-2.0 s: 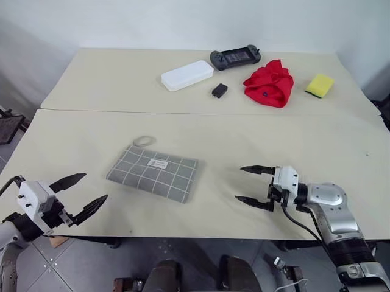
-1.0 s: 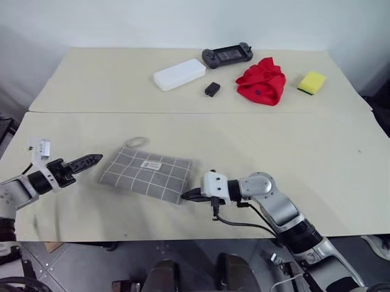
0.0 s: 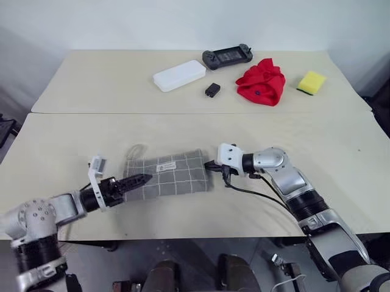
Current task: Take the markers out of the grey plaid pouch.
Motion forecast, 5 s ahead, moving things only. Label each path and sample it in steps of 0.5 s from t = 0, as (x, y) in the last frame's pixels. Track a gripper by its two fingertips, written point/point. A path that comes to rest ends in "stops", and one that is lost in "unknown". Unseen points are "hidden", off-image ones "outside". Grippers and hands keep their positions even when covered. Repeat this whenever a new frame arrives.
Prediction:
grey plaid pouch: (167, 175) (174, 177) (170, 178) (165, 180) (165, 180) (165, 180) (173, 179) (179, 164) (202, 153) (222, 163) (222, 161)
left gripper: (152, 176)/(146, 181) (165, 181)/(159, 187) (156, 182)/(150, 187) (134, 180)/(128, 188) (136, 175)/(130, 188) (136, 182)/(132, 187) (142, 179)/(139, 182) (151, 164)/(149, 167) (170, 160)/(173, 162) (185, 176)/(187, 179) (185, 175)/(187, 177)
right gripper: (204, 164)/(204, 166) (215, 157)/(215, 159) (198, 161)/(198, 163) (193, 166)/(194, 168) (192, 166)/(192, 168) (191, 166)/(192, 167) (194, 165)/(195, 170) (218, 141)/(217, 160) (274, 120)/(267, 133) (264, 124)/(265, 128) (231, 137)/(232, 141)

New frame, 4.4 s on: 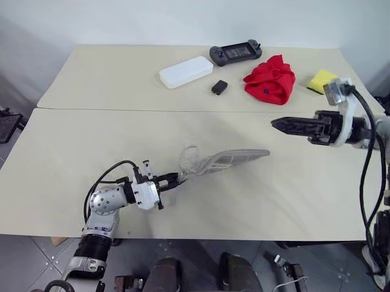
grey plaid pouch: (222, 163) (222, 161) (221, 159) (221, 158) (217, 154) (212, 158) (214, 159) (230, 169) (241, 178) (240, 176) (239, 172)
left gripper: (185, 176)/(186, 179) (185, 175)/(187, 177) (186, 174)/(188, 176) (186, 172)/(188, 175) (186, 165)/(189, 167) (182, 170)/(185, 173) (181, 172)/(185, 174) (194, 178)/(198, 180) (200, 177)/(204, 179) (200, 172)/(204, 174) (197, 167)/(200, 169)
right gripper: (271, 122)/(272, 125) (237, 134)/(238, 139) (204, 146)/(205, 152) (180, 156)/(180, 158) (199, 135)/(200, 138) (249, 117)/(250, 120) (270, 113)/(272, 116) (323, 127)/(317, 137) (295, 127)/(293, 132) (241, 164)/(241, 166) (244, 144)/(244, 147)

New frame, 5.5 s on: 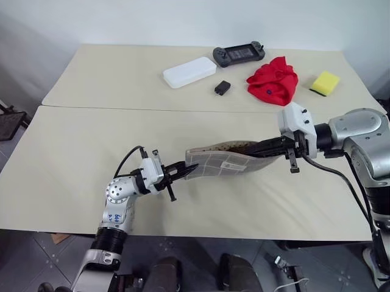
red and black marker: hidden hidden hidden hidden hidden hidden (222, 165) (221, 162) (228, 157) (249, 132) (305, 144)
left gripper: (196, 162)/(199, 164) (196, 162)/(200, 164) (197, 162)/(201, 164) (197, 162)/(201, 164) (199, 163)/(203, 165) (198, 162)/(201, 164) (198, 163)/(201, 167) (195, 160)/(198, 163) (194, 164)/(198, 166) (194, 170)/(198, 172) (193, 175)/(196, 178)
right gripper: (236, 150)/(236, 153) (227, 154)/(228, 157) (218, 157)/(219, 161) (210, 161)/(211, 165) (209, 159)/(215, 171) (211, 158)/(216, 168) (215, 159)/(217, 164) (215, 156)/(217, 160) (217, 152)/(217, 156) (234, 119)/(234, 128) (290, 133)/(289, 138)

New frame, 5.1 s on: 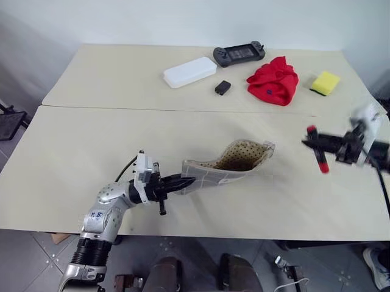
grey plaid pouch: (229, 165) (230, 168) (231, 168) (232, 169) (229, 169) (227, 170) (226, 171) (223, 172) (224, 171) (225, 169) (225, 173)
red and black marker: (318, 149) (317, 168) (315, 173) (313, 178) (312, 178) hidden hidden hidden (302, 177) (302, 177) (307, 179)
green highlighter: hidden hidden hidden hidden hidden hidden hidden hidden (219, 174) (230, 164) (256, 137)
right gripper: (303, 139)/(302, 142) (286, 154)/(284, 157) (263, 156)/(263, 159) (236, 160)/(237, 163) (223, 166)/(224, 170) (216, 171)/(218, 175) (212, 172)/(215, 178) (208, 172)/(211, 178) (209, 169)/(213, 176) (224, 157)/(226, 166) (251, 128)/(246, 139)

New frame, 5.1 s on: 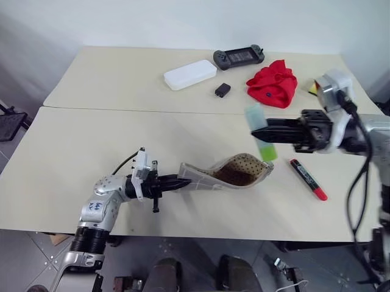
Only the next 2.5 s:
grey plaid pouch: (225, 173) (223, 174) (194, 165) (134, 150) (83, 161) (73, 169)
green highlighter: (261, 132) (292, 167) (291, 185) (283, 189) stops
left gripper: (188, 178)/(192, 181) (185, 180)/(189, 182) (160, 171)/(164, 172) (108, 160)/(111, 159) (56, 177)/(63, 178) (44, 198)/(68, 218)
right gripper: (256, 122)/(250, 133) (283, 159)/(280, 164) (281, 163)/(276, 175) (264, 140)/(255, 167) (253, 148)/(247, 179) (288, 163)/(280, 195)

